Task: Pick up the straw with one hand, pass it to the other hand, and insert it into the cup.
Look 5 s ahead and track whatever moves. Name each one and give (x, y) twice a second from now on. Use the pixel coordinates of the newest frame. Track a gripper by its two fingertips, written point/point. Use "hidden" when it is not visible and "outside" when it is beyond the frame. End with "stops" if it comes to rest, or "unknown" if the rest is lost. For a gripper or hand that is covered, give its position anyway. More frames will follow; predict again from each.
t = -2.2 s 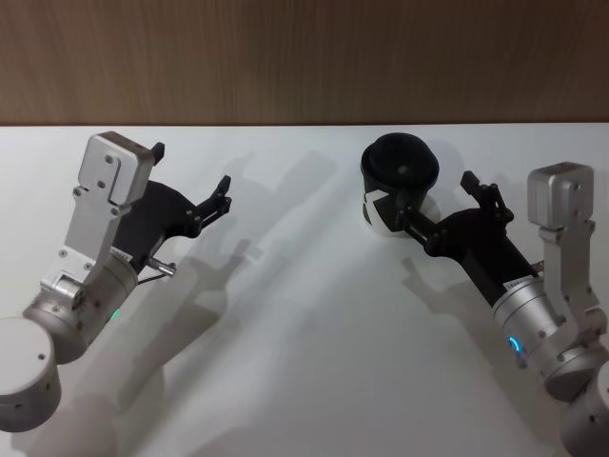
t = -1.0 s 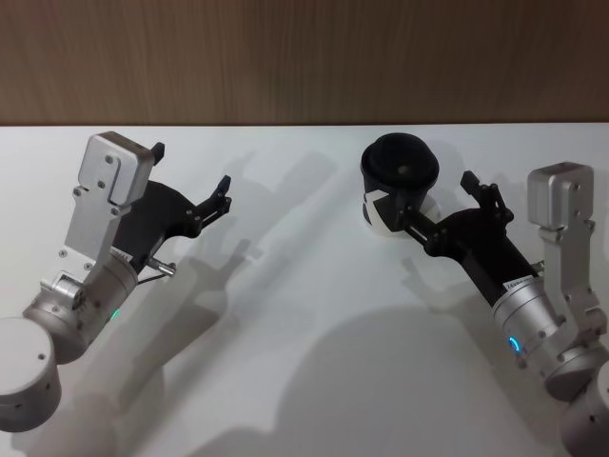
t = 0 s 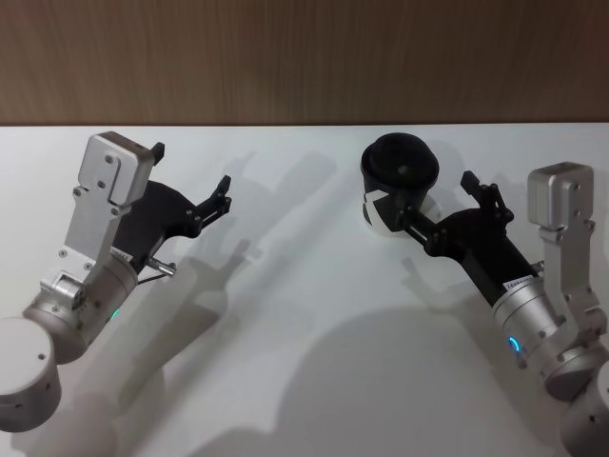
robot's right gripper: (403, 193)/(467, 175) (403, 193)/(467, 175) (411, 194)/(474, 177) (441, 215)/(506, 201) (453, 236)/(518, 224) (458, 249)/(521, 238) (461, 253)/(523, 242) (464, 256)/(525, 245) (460, 257)/(521, 247) (458, 253)/(517, 245) (458, 258)/(516, 249)

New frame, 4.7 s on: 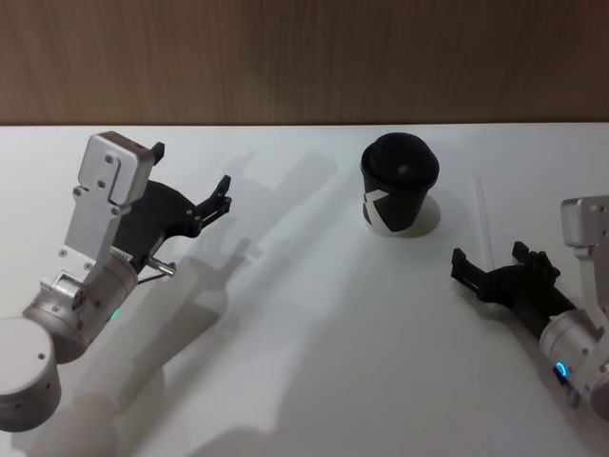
robot's right gripper: (459, 254)/(517, 246) (457, 259)/(515, 250) (454, 260)/(512, 251) (453, 261)/(511, 252) (460, 259)/(505, 252) (462, 259)/(502, 253) (464, 259)/(498, 254) (467, 259)/(496, 254) (470, 259)/(493, 255) (473, 259)/(491, 256) (476, 259)/(489, 257)

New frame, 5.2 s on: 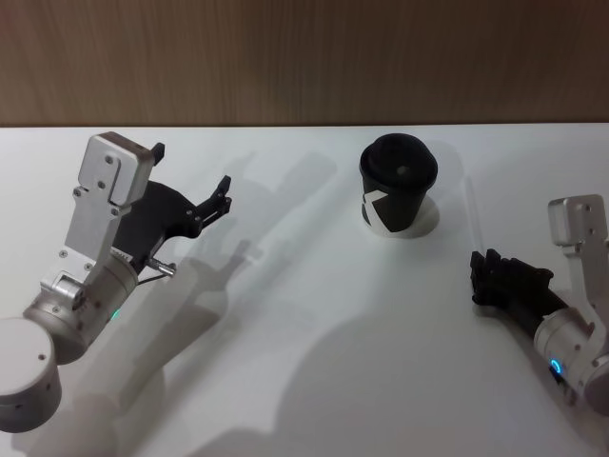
translucent white straw: (479, 243) (468, 244) (480, 240) (506, 203) (512, 167) (501, 147) (482, 137) (451, 138) (431, 138) (424, 137) (421, 137)
robot's left gripper: (161, 146)/(225, 179) (161, 146)/(225, 179) (161, 146)/(225, 179) (161, 146)/(225, 179) (161, 146)/(225, 179) (161, 146)/(225, 179) (161, 146)/(225, 179) (161, 146)/(225, 179) (163, 146)/(226, 179) (187, 121)/(249, 159) (228, 90)/(290, 125)
robot's right gripper: (477, 259)/(488, 257) (480, 259)/(486, 258) (491, 255)/(493, 255) (516, 226)/(518, 225) (530, 190)/(532, 189) (525, 171)/(527, 169) (508, 161)/(510, 160) (478, 162)/(480, 160) (459, 161)/(461, 160) (453, 161)/(455, 160) (452, 161)/(453, 160)

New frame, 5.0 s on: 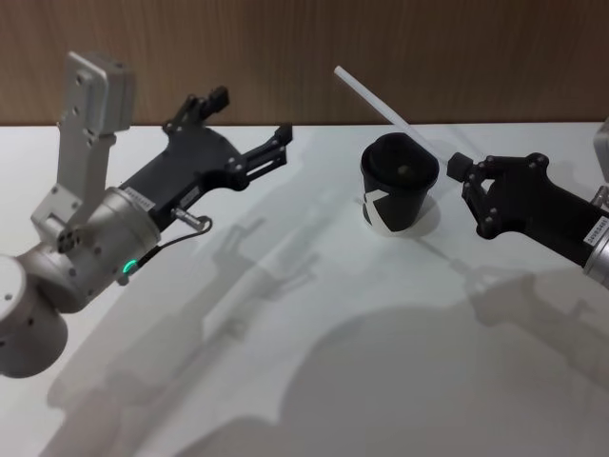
robot's left gripper: (228, 90)/(290, 125) (268, 104)/(325, 129) (290, 130)/(343, 142) (310, 129)/(356, 127) (326, 117)/(366, 99) (347, 110)/(381, 81) (363, 104)/(393, 70) (369, 102)/(399, 66) (376, 103)/(403, 70) (383, 96)/(397, 79) (386, 92)/(388, 90)

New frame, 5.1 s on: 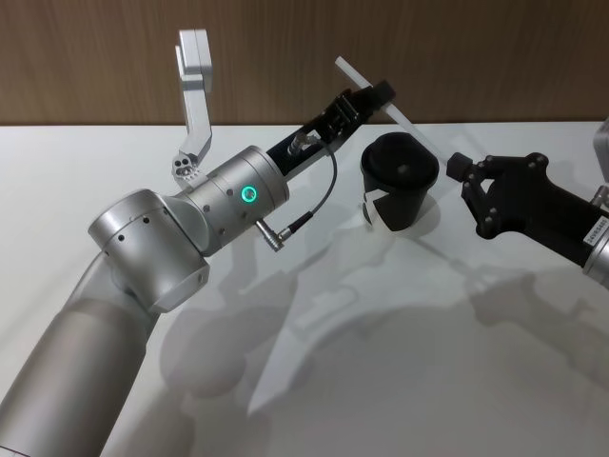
translucent white straw: (419, 134) (418, 134) (412, 130) (399, 115) (388, 91) (388, 70) (394, 60) (400, 64) (403, 70) (404, 75) (405, 83)
robot's left gripper: (386, 92)/(388, 90) (386, 92)/(387, 90) (382, 88)/(384, 87) (374, 69)/(376, 68) (374, 48)/(376, 47) (384, 24)/(387, 24) (396, 16)/(398, 17) (405, 26)/(408, 28) (412, 31)/(415, 33) (415, 37)/(417, 39) (413, 44)/(416, 46)
robot's right gripper: (451, 161)/(453, 160) (444, 165)/(454, 153) (431, 175)/(463, 140) (424, 185)/(472, 133) stops

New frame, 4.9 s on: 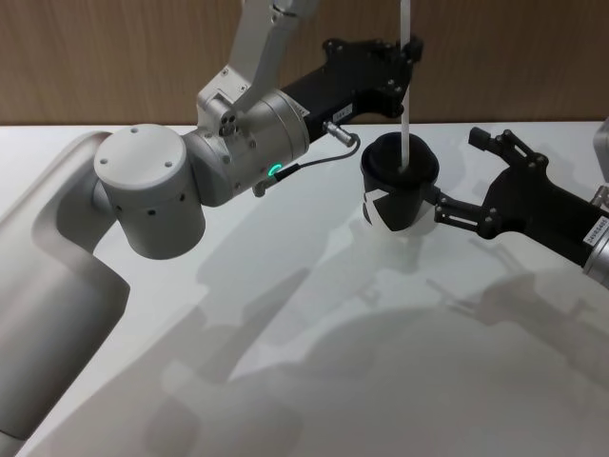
translucent white straw: (405, 80) (403, 95) (403, 104) (401, 114) (397, 143) (403, 156) stops
robot's left gripper: (414, 42)/(416, 44) (413, 55)/(415, 57) (411, 64)/(414, 65) (408, 68)/(411, 70) (400, 61)/(424, 76) (387, 53)/(439, 86) (383, 52)/(442, 89) stops

